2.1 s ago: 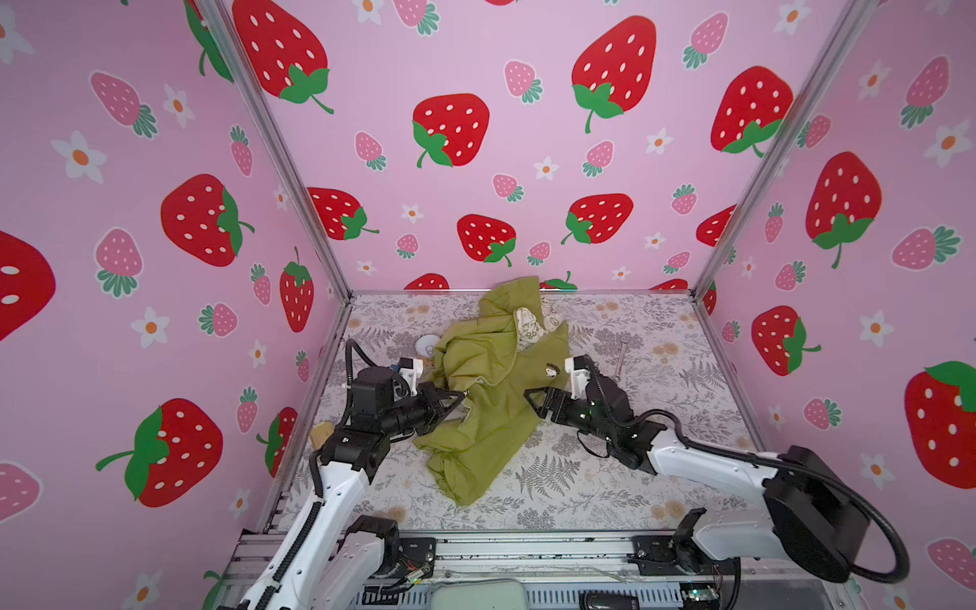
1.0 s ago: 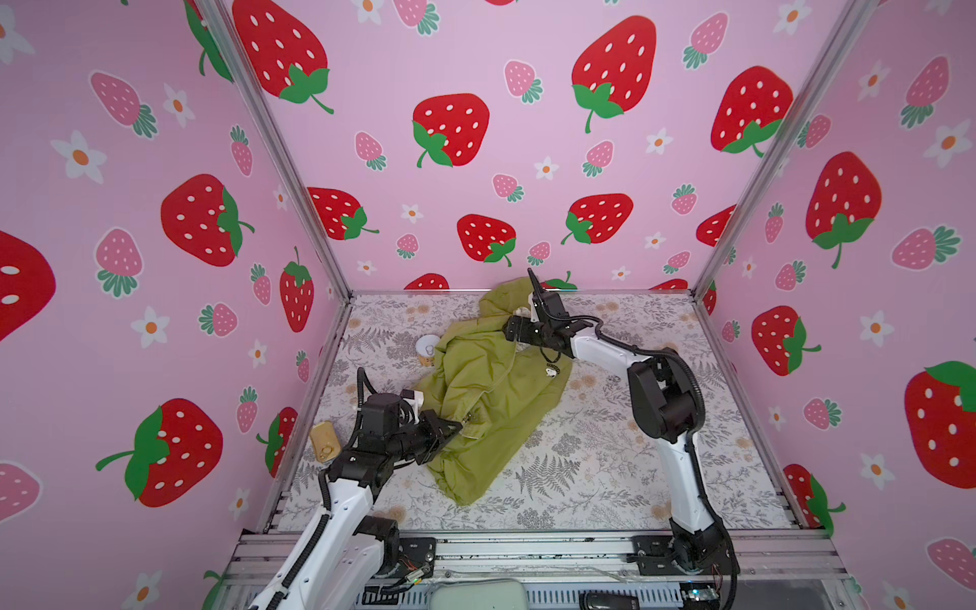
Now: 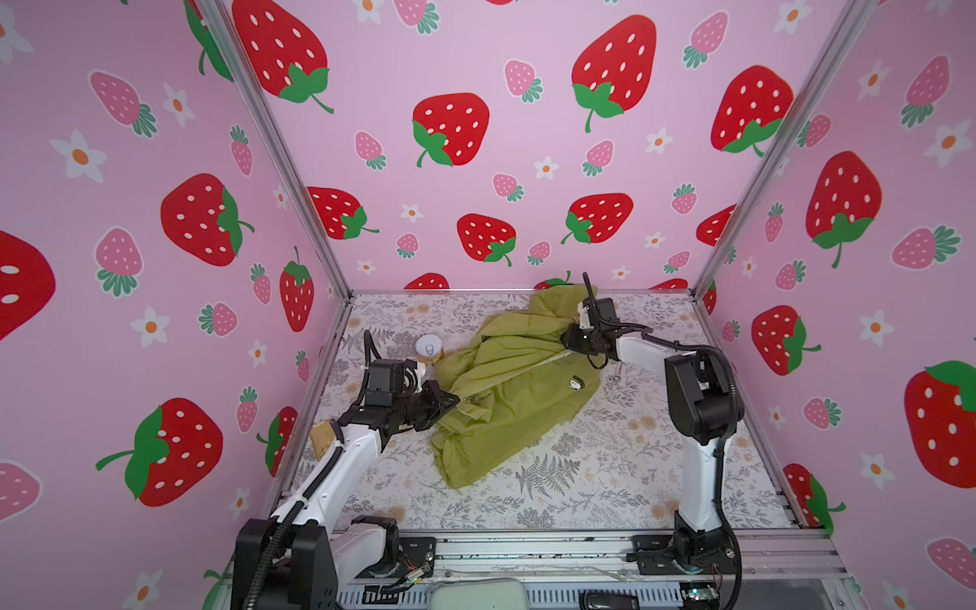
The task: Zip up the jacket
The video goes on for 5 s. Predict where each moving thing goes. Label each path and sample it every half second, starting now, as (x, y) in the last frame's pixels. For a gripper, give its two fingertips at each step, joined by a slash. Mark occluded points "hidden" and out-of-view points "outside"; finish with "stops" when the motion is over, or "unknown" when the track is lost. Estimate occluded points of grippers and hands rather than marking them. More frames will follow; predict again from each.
robot's left gripper: (456, 401)/(457, 400) (455, 391)/(456, 391) (456, 391)/(457, 391) (445, 396)/(445, 396) (430, 388)/(431, 387) (432, 389)/(433, 389) (437, 390)/(438, 389) (439, 394)/(439, 394) (439, 403)/(445, 397) (444, 407)/(449, 401) (446, 399)/(447, 397)
robot's right gripper: (562, 338)/(568, 340) (593, 322)/(613, 329) (592, 349)/(608, 354) (595, 347)/(595, 347) (596, 330)/(596, 330) (592, 325)/(608, 334) (565, 327)/(584, 334) (495, 379)/(512, 381) (499, 376)/(516, 378) (502, 370)/(519, 372) (504, 366)/(521, 369)

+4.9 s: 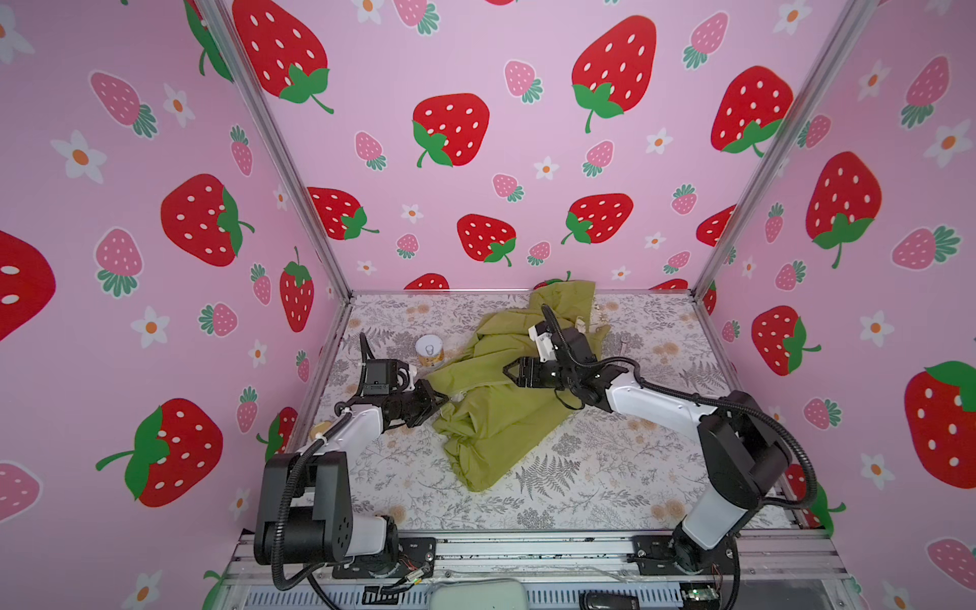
robot's left gripper: (446, 401)/(447, 399) (454, 385)/(456, 384) (467, 370)/(467, 368) stops
robot's right gripper: (504, 369)/(521, 372) (500, 364)/(513, 368) (494, 363)/(500, 369) (487, 367)/(491, 373) (479, 362)/(482, 368) stops

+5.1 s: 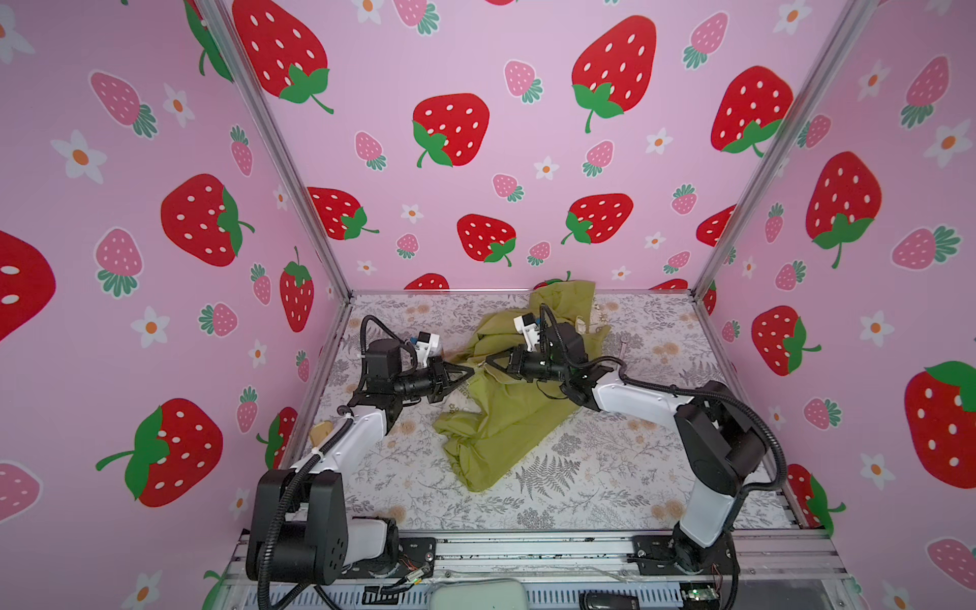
robot's left gripper: (472, 373)/(473, 372) (466, 375)/(466, 375) (460, 377)/(460, 377) (454, 378)/(455, 377) (446, 379)/(447, 379) (441, 381)/(442, 381) (439, 383)/(439, 383) (433, 382)/(434, 381) (428, 381)/(429, 381) stops
robot's right gripper: (488, 359)/(488, 360) (497, 355)/(497, 355) (501, 350)/(501, 350) (505, 349)/(505, 349) (514, 347)/(514, 347) (521, 346)/(521, 346) (526, 344)/(526, 344) (535, 338)/(535, 338) (545, 333)/(545, 333) (553, 327)/(553, 327) (557, 324)/(557, 324)

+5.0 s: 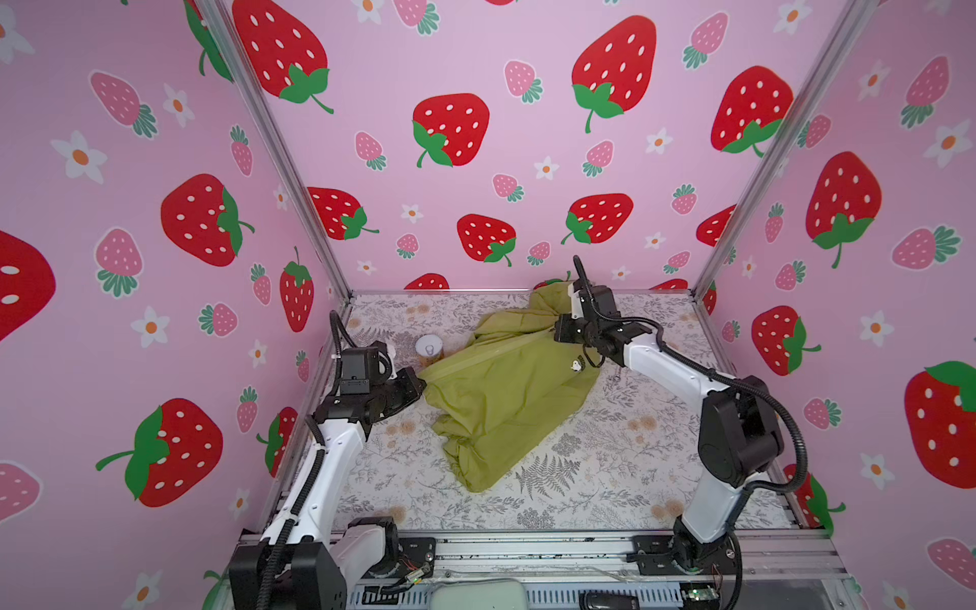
olive green jacket: (511, 381) (509, 383) (508, 383) (508, 383) (506, 383) (503, 384) (503, 383) (496, 349) (509, 377) stops
robot's left gripper: (423, 384)/(423, 383) (417, 385)/(418, 385) (414, 386)/(415, 385) (413, 387)/(414, 387) (411, 388)/(412, 388) (405, 391)/(406, 390) (409, 387)/(409, 386) (403, 306)/(403, 306) (425, 384)/(425, 383) (409, 433)/(428, 410) (354, 362)/(395, 350)
robot's right gripper: (557, 324)/(557, 324) (569, 321)/(569, 321) (577, 321)/(577, 321) (591, 313)/(591, 313) (597, 310)/(597, 310) (600, 311)/(600, 311) (597, 301)/(597, 301) (593, 244)/(593, 244) (590, 309)/(590, 309) (594, 313)/(611, 324) (642, 298)/(675, 311)

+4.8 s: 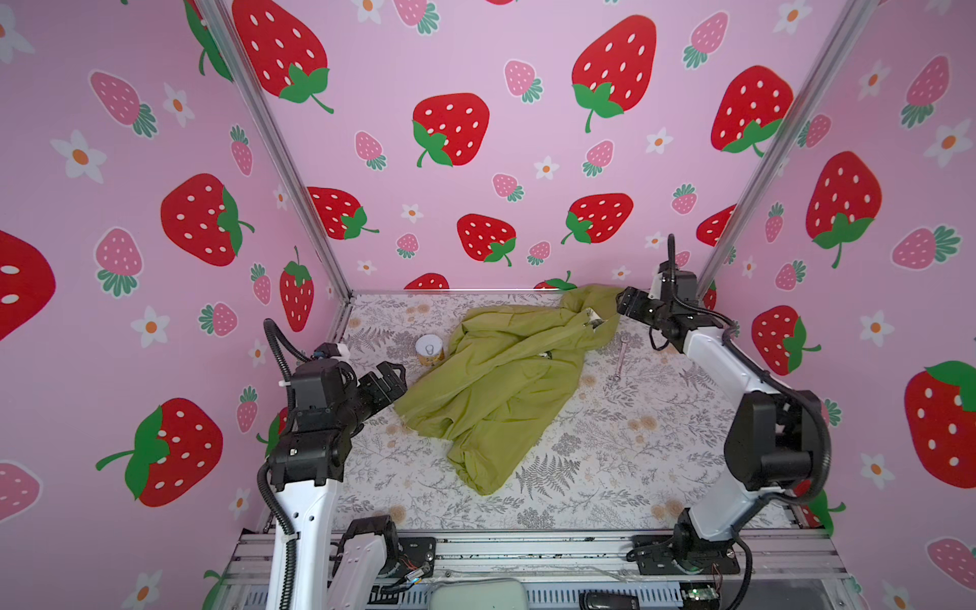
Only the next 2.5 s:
robot's left gripper: (371, 391)/(403, 370) (340, 354)/(382, 343) (365, 392)/(402, 383) (370, 383)/(406, 375) (380, 378)/(416, 371) (380, 379)/(416, 373)
robot's right gripper: (617, 296)/(641, 307) (666, 316)/(705, 329) (666, 357)/(705, 369) (661, 369)/(699, 381) (652, 369)/(690, 377) (652, 369)/(690, 377)

